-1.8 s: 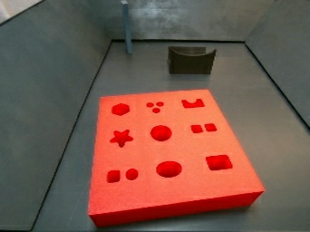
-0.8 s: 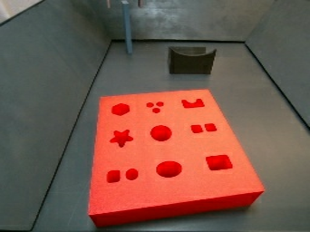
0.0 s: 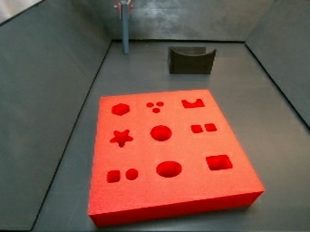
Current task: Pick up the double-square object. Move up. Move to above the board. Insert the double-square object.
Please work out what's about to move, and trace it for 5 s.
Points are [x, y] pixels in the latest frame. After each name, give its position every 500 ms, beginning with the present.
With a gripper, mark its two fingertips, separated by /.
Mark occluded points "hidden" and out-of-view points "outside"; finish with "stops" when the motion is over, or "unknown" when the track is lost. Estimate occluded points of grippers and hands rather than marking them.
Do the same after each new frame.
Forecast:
blue double-square peg: [125, 29] [124, 29] [125, 29] [125, 19] [122, 7] [118, 2] hidden hidden hidden [131, 3] [143, 6]
gripper: [133, 18]/[118, 18] [130, 18]/[119, 18] [131, 18]/[120, 19] [131, 6]/[119, 7] outside outside outside outside outside outside outside

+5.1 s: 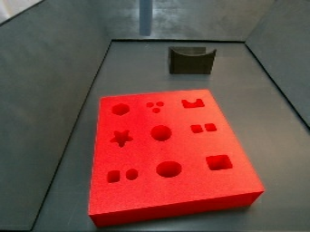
blue double-square peg: [146, 7] [151, 9] [170, 22] [190, 36] [210, 49] [212, 59] [215, 68] [225, 77] [225, 76] [220, 81] [215, 88]
gripper: outside outside outside [222, 10]/[190, 6] [235, 32]/[205, 23] [239, 45]/[216, 34] [232, 64]/[217, 50] [243, 72]/[230, 58] [241, 72]/[231, 58] [237, 78]/[226, 65] [230, 82]/[220, 69]

